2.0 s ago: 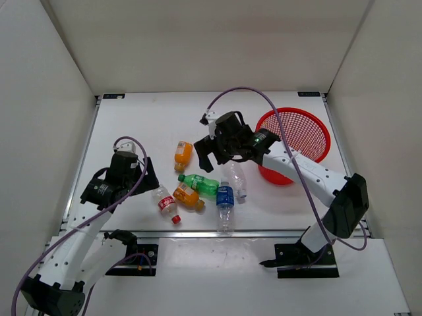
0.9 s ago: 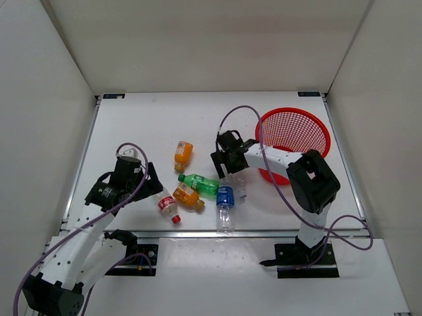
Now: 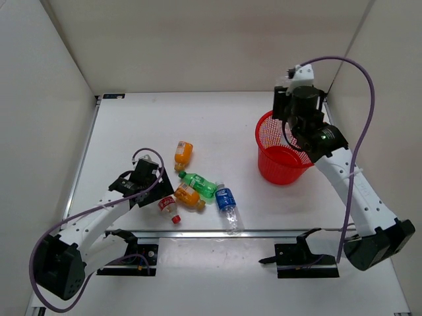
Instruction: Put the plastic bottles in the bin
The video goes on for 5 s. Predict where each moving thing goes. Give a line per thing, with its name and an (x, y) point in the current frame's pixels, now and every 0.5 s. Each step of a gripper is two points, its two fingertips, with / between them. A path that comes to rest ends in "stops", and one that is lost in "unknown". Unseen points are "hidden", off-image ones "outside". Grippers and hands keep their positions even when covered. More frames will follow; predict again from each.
clear unlabelled bottle: (285, 111) (285, 148) (284, 148) (288, 149) hidden hidden (288, 148) stops
clear bottle with red label: (166, 203) (166, 203) (182, 163) (252, 127) hidden hidden (271, 154) stops
clear bottle with blue label: (228, 207) (224, 207) (220, 207) (220, 207) (220, 207) (222, 207) (227, 206) (241, 192) (277, 145) (287, 140) (280, 144)
robot's left gripper: (152, 200)/(172, 191) (158, 201)/(175, 194) (165, 162)/(179, 157) (265, 102)/(281, 105) (257, 114)/(280, 120) (143, 177)/(165, 171) (140, 190)/(161, 182) (145, 194)/(165, 187) (156, 191)/(177, 185) (174, 193)/(194, 188) (183, 194)/(199, 190)
robot's right gripper: (277, 103)/(291, 102) (283, 123)/(311, 122) (349, 135)/(380, 151) (347, 151)/(375, 168) (310, 129)/(342, 135) (212, 172)/(234, 160) (217, 203)/(239, 197) (227, 191)/(242, 189) (263, 103)/(282, 102) (287, 116)/(316, 117) (331, 123)/(361, 133)

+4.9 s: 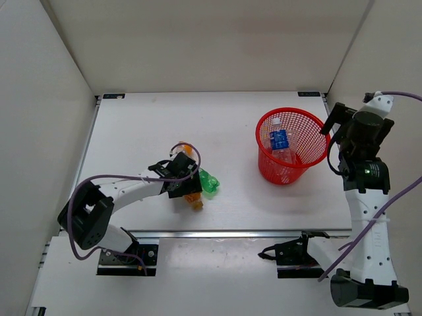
green bottle: (204, 179) (204, 179) (204, 179) (204, 179) (204, 179) (223, 167) (256, 145) (290, 124) (297, 138) (301, 136) (305, 134)
orange juice bottle: (191, 194) (189, 172) (279, 115) (290, 132) (298, 152) (300, 157) stops
orange juice bottle: (183, 156) (183, 156) (183, 156) (183, 156) (183, 156) (183, 156) (183, 156) (183, 156) (207, 141) (241, 121) (275, 101)
robot's left gripper: (182, 194)/(200, 190) (181, 169)/(199, 166) (271, 105)/(290, 107) (231, 127)/(253, 132) (134, 182)/(156, 175) (136, 182)/(158, 175) (147, 167)/(168, 162) (169, 155)/(189, 154) (174, 155)/(193, 155) (180, 154)/(195, 154) (265, 100)/(282, 107)
robot's right gripper: (331, 120)/(362, 131) (344, 148)/(371, 164) (337, 167)/(363, 183) (302, 137)/(333, 140) (208, 174)/(227, 159) (201, 187)/(212, 174) (216, 172)/(227, 164) (280, 121)/(298, 121) (327, 127)/(355, 138) (350, 152)/(375, 171) (343, 157)/(367, 176)

